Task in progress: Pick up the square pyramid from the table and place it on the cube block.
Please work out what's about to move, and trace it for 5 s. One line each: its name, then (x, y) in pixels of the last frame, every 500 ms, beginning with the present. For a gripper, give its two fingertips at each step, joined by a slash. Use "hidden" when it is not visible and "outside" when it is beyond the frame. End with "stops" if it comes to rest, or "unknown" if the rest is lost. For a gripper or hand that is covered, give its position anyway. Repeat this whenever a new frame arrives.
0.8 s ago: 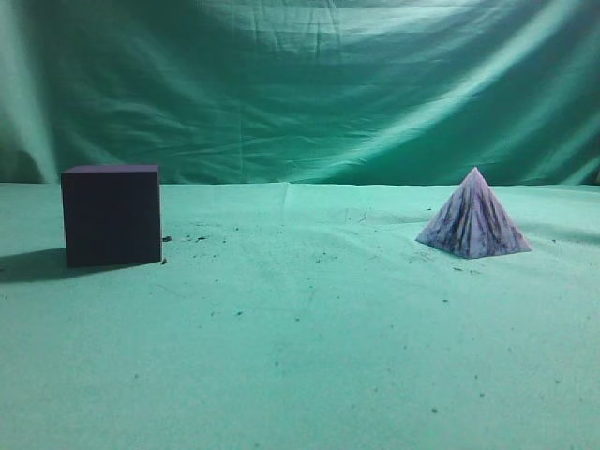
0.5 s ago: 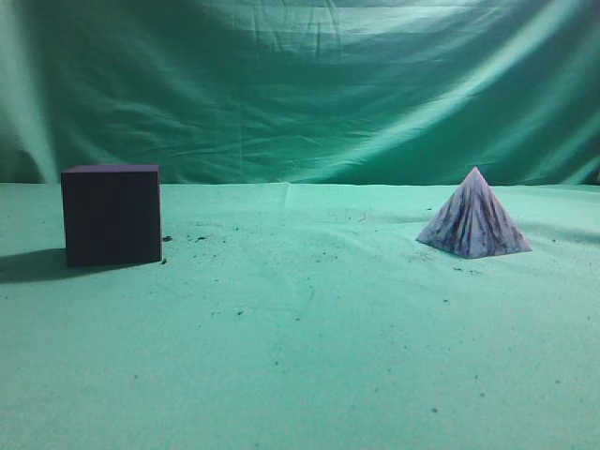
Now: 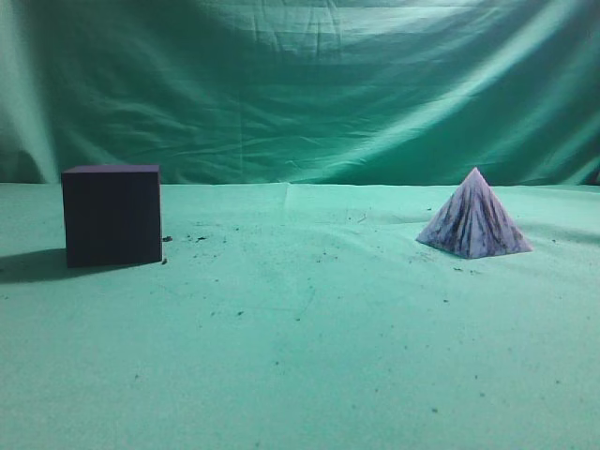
marbled square pyramid: (474, 221) (474, 221) (474, 221) (474, 221) (474, 221) (474, 221) (480, 214) (487, 203) (461, 165) (250, 3) (121, 92)
black robot gripper: outside outside outside outside outside (426, 222)/(509, 219) (437, 222)/(512, 214) (453, 221)/(517, 206) (466, 220)/(521, 199) outside (79, 111)/(161, 98)

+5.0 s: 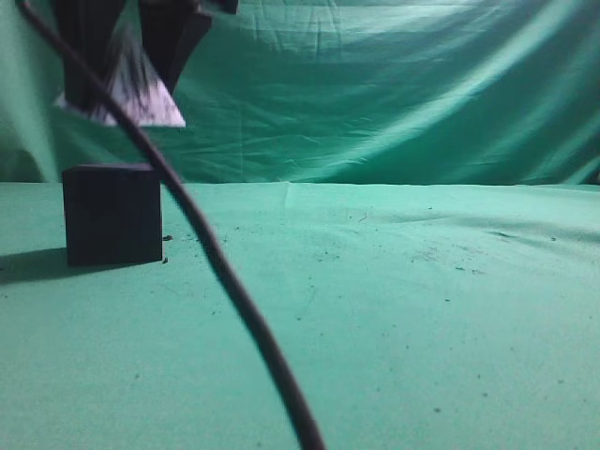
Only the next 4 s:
marbled square pyramid: (122, 89) (114, 123) (112, 135) stops
black robot gripper: (81, 109)/(161, 96) (55, 136)/(159, 131) outside outside outside outside outside outside outside

